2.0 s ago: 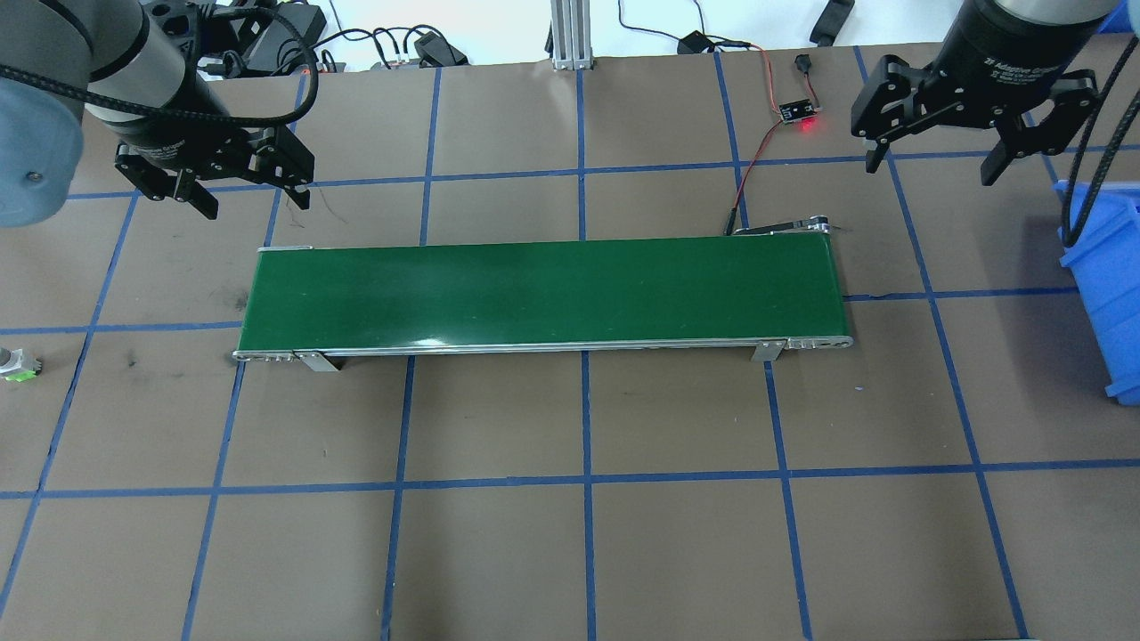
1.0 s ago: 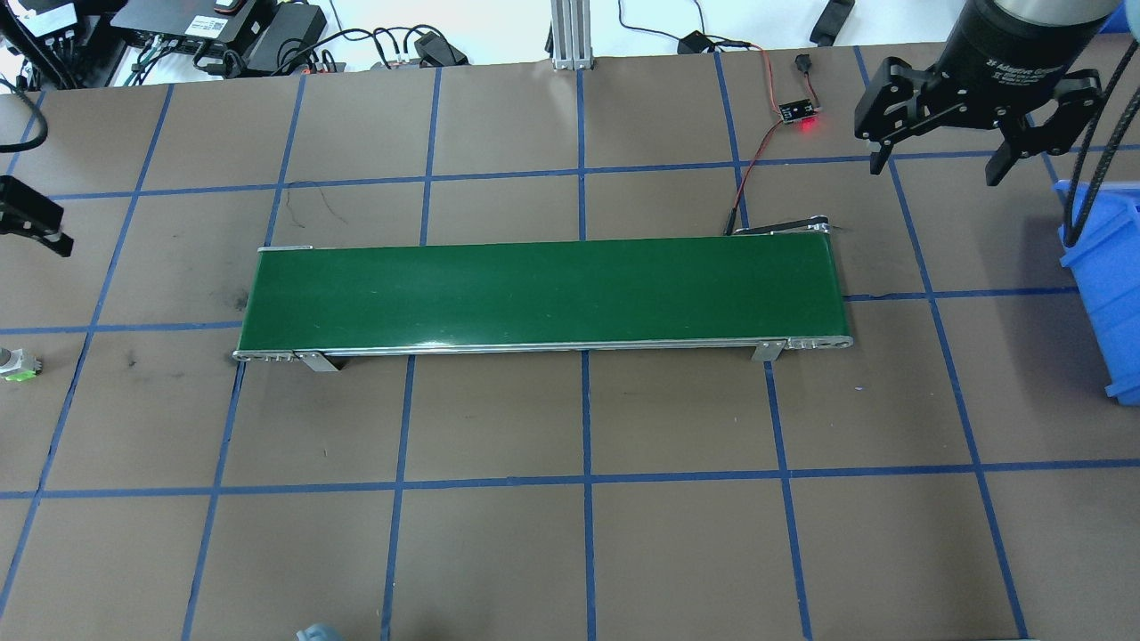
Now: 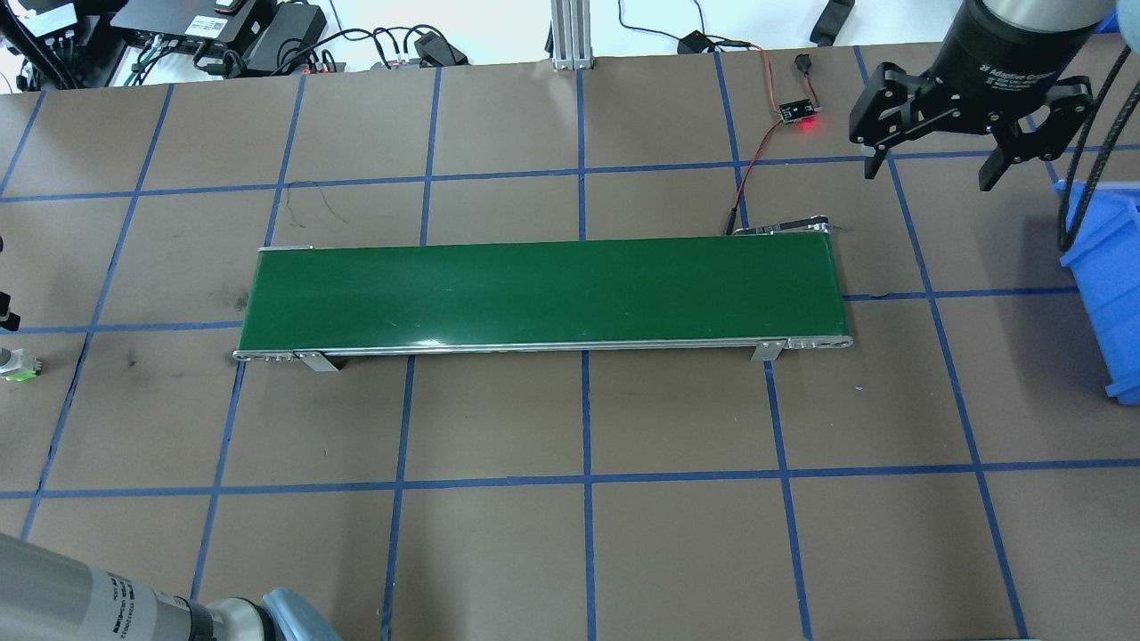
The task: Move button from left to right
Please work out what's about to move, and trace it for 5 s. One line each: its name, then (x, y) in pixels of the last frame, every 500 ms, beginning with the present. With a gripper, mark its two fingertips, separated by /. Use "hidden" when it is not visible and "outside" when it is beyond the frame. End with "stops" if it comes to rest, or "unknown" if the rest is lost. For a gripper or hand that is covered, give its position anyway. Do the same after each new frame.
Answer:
green push button: (16, 365) (16, 365) (16, 365) (12, 364) (4, 330) (72, 240) (186, 204) (241, 229) (245, 254) (255, 277) (275, 281)
robot's left gripper: outside/(7, 322) outside/(27, 349) (3, 367)/(18, 364) (13, 367)/(13, 367) outside (76, 240)/(76, 240) (206, 205)/(206, 205) (252, 235)/(252, 235) (253, 258)/(253, 258) (260, 283)/(264, 284) (232, 282)/(291, 287)

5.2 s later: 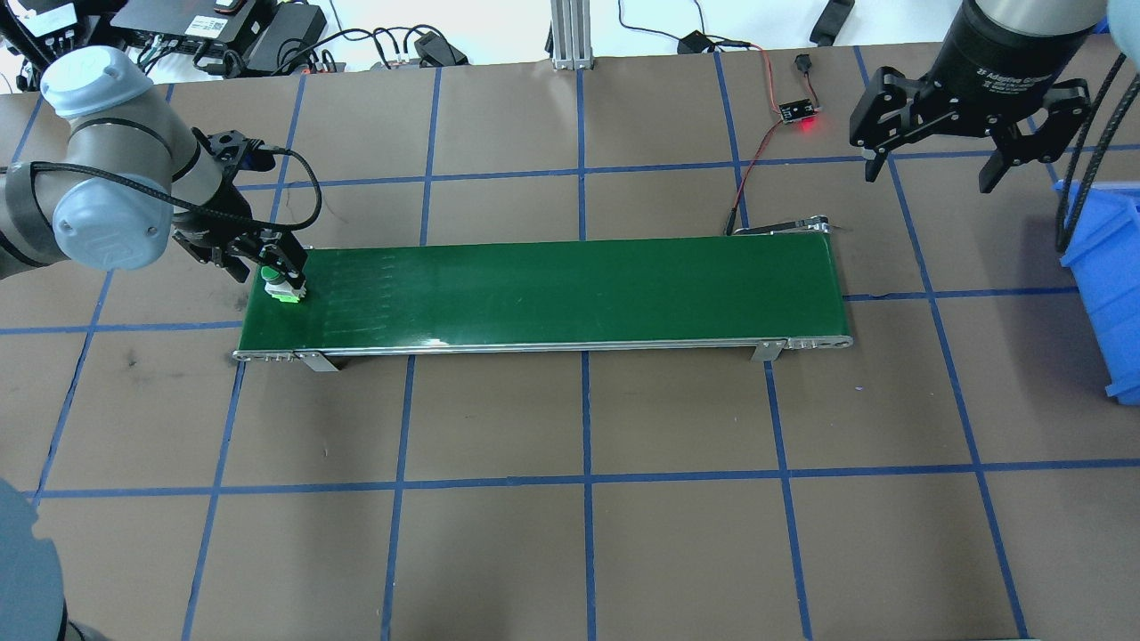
green push button: (281, 283) (319, 282) (354, 280) (387, 280) (422, 279) (457, 278) (493, 277) (530, 275) (568, 274) (607, 274) (643, 272)
robot's left gripper: (238, 275)/(297, 282) (241, 277)/(308, 283) (197, 249)/(276, 248) (173, 230)/(258, 225) (168, 228)/(254, 222) (167, 226)/(253, 220) (173, 228)/(257, 221) (170, 227)/(255, 220) stops
robot's right gripper: (874, 173)/(982, 184) (873, 172)/(980, 184) (866, 171)/(972, 183) (855, 170)/(958, 183) (819, 181)/(914, 189) (813, 188)/(905, 195) (804, 199)/(892, 205) (773, 229)/(851, 235) (756, 223)/(827, 225) (742, 216)/(809, 220) (722, 217)/(790, 226)

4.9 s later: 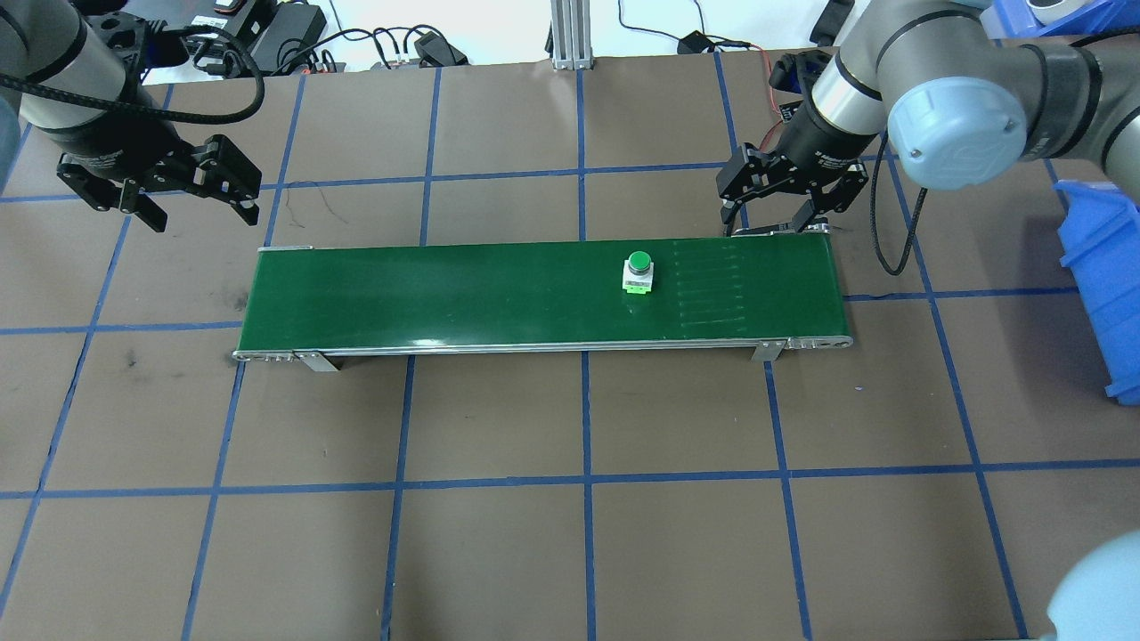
green push button: (638, 272) (679, 271) (717, 271) (758, 266) (812, 245) (926, 212) (1101, 206) hidden hidden hidden hidden
robot's right gripper: (728, 216)/(796, 225) (694, 218)/(760, 230) (697, 250)/(753, 258) (754, 277)/(754, 277) (797, 249)/(797, 249) (913, 210)/(913, 210) (1098, 196)/(1098, 196) outside outside outside outside

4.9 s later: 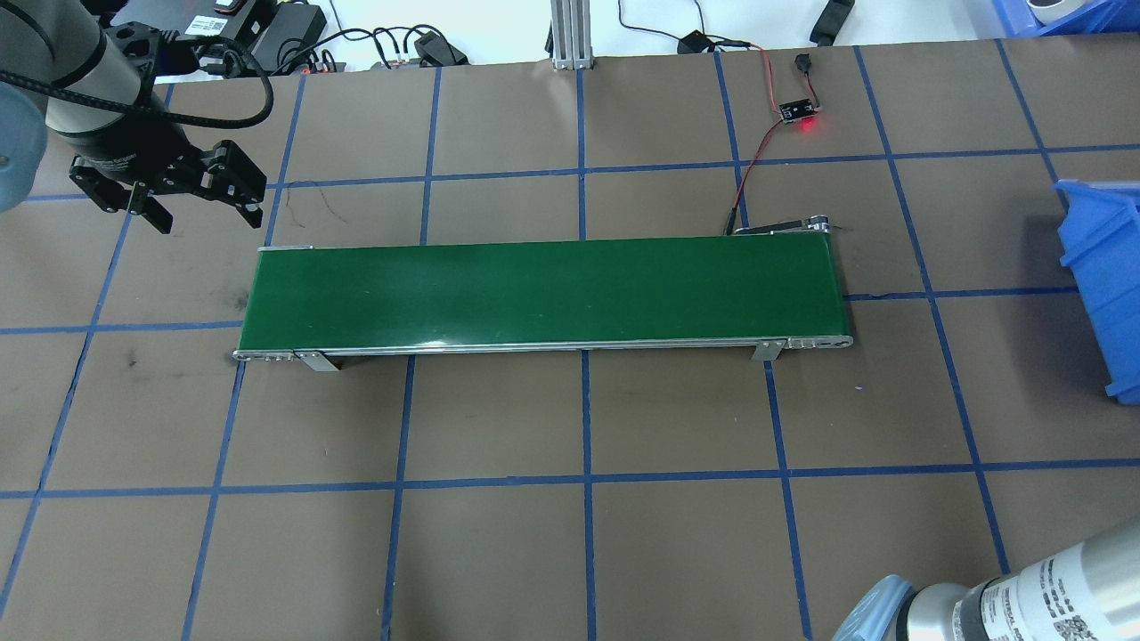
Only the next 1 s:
robot's left gripper: (170, 226)/(254, 221) (170, 222)/(255, 216) (196, 215)/(281, 213)
robot's right gripper: outside outside (1137, 184)/outside

